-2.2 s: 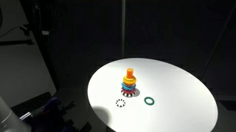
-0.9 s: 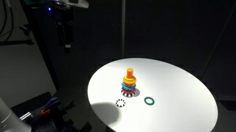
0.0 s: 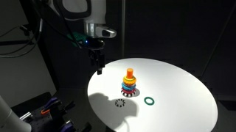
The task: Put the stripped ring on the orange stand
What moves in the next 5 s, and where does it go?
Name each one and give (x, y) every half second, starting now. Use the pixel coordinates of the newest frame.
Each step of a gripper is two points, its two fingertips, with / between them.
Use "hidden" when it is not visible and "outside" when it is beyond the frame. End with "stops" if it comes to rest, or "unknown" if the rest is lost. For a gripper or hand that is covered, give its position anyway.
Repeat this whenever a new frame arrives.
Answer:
black robot gripper: (100, 74)/(93, 66) (109, 83)/(102, 75) (111, 87)/(104, 78) (112, 89)/(105, 80) (117, 96)/(111, 87) (119, 100)/(114, 91) (122, 105)/(118, 95) (123, 108)/(119, 99) (123, 108)/(120, 100) (123, 107)/(121, 102) (124, 104)/(123, 101)

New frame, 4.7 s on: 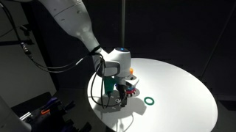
black and white striped ring: (120, 103) (122, 98) (126, 86) (128, 79) (130, 73) (131, 69) (132, 67) (133, 68) (132, 69) (130, 70) (129, 73)
black robot gripper: (123, 107)/(122, 104) (126, 102)/(125, 99) (129, 90)/(128, 87) (132, 82)/(130, 79) (134, 76)/(132, 73) (134, 72)/(133, 69) (135, 71)/(134, 68) (136, 71)/(135, 69) (135, 72)/(133, 70) (133, 72)/(132, 69) (133, 73)/(131, 68)

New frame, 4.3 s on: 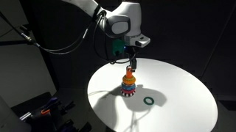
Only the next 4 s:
black and white striped ring: (131, 69) (130, 72) (129, 75) (128, 77) stops
black robot gripper: (133, 72)/(132, 69) (133, 73)/(131, 68) (133, 74)/(130, 68) (132, 75)/(129, 67) (131, 76)/(127, 67) (130, 76)/(124, 68) (127, 76)/(120, 68) (118, 72)/(111, 66) (111, 67)/(104, 62)

